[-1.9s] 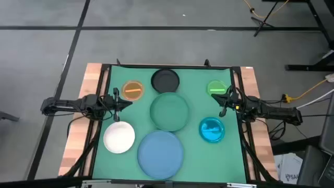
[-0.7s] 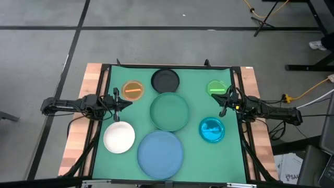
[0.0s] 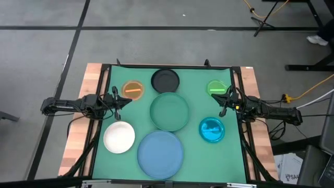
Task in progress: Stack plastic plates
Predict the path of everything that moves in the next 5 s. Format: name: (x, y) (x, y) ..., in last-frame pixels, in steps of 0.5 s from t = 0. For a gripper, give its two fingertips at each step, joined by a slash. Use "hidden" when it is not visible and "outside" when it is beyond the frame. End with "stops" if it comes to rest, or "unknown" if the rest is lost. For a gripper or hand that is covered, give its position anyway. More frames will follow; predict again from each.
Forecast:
robot's left gripper: (132, 100)/(132, 100) (132, 100)/(132, 101) (131, 99)/(131, 99) (134, 101)/(134, 101) (143, 105)/(143, 105) (148, 102)/(148, 103) (153, 100)/(154, 105) (151, 98)/(154, 103) (151, 100)/(154, 104) (151, 103)/(154, 106) (154, 104)/(155, 105)
robot's right gripper: (212, 95)/(212, 95) (212, 95)/(212, 95) (212, 95)/(212, 95) (211, 95)/(211, 95) (208, 96)/(208, 96) (206, 96)/(206, 96) (205, 94)/(205, 94) (203, 92)/(203, 92) stops

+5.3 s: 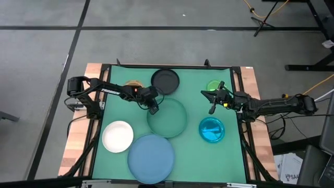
green plate: (167, 118) (168, 118) (169, 118) (169, 118) (161, 130) (147, 150) (146, 159) (150, 157) stops
robot's left gripper: (155, 103)/(156, 104) (158, 101)/(159, 102) (162, 99)/(162, 99) (163, 98)/(163, 99) (156, 105)/(156, 105) (147, 125)/(147, 125) (149, 135)/(149, 136) (149, 130)/(149, 133) (136, 146)/(136, 150) (136, 162)/(137, 166) (133, 174)/(134, 178)
robot's right gripper: (202, 91)/(202, 91) (202, 91)/(202, 91) (201, 92)/(201, 92) (201, 92)/(201, 92) (201, 92)/(201, 92) (201, 92)/(201, 92) (201, 94)/(201, 94) (201, 94)/(201, 94) (200, 96)/(200, 96) (199, 104)/(199, 104) (202, 115)/(202, 115)

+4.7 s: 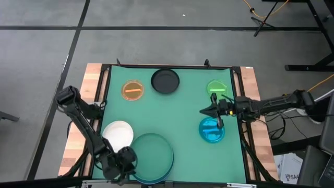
green plate: (151, 157) (151, 157) (151, 157) (157, 150) (167, 139) (172, 133) stops
large blue plate: (151, 159) (151, 159) (151, 159) (157, 152) (167, 140) (172, 135) stops
robot's left gripper: (135, 169)/(136, 173) (130, 178)/(130, 182) (131, 181)/(131, 184) (140, 172)/(141, 176) (150, 158)/(151, 161) (153, 151)/(154, 155) (144, 149)/(145, 153) (144, 138)/(145, 143) (133, 140)/(136, 146) (135, 133)/(139, 139) (148, 111)/(150, 118)

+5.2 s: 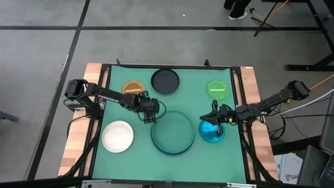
black plate: (165, 81) (165, 81) (165, 81) (165, 81) (165, 81) (164, 80) (162, 79) (162, 83) (166, 93) (171, 104) (171, 118)
robot's left gripper: (151, 104)/(153, 110) (157, 92)/(158, 99) (157, 88)/(157, 94) (158, 88)/(158, 94) (159, 88)/(159, 94) (158, 88)/(158, 92) (159, 90)/(159, 92) (161, 94)/(161, 94) (164, 103)/(164, 103) (165, 118)/(165, 118) (164, 131)/(164, 131)

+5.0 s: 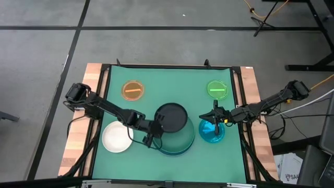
black plate: (171, 118) (173, 128) stops
robot's left gripper: (164, 131)/(164, 131) (163, 140)/(163, 141) (164, 142)/(163, 143) (164, 142)/(163, 145) (163, 143)/(162, 146) (156, 148)/(155, 151) (147, 151)/(147, 154) (140, 147)/(141, 149) (135, 142)/(136, 145) (133, 139)/(134, 142) (132, 139)/(134, 141)

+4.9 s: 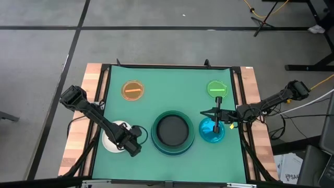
white plate: (117, 136) (116, 136) (119, 133) (126, 127) (127, 125) (135, 124) (145, 121) (156, 122) (164, 124) (169, 126) (170, 127)
robot's left gripper: (133, 139)/(134, 142) (131, 139)/(133, 141) (132, 140)/(134, 142) (133, 141)/(133, 141) (131, 140)/(131, 140) (137, 138)/(137, 138) (144, 136)/(144, 136) (154, 138)/(154, 138) (161, 139)/(161, 139) (165, 142)/(165, 142) (167, 141)/(167, 142)

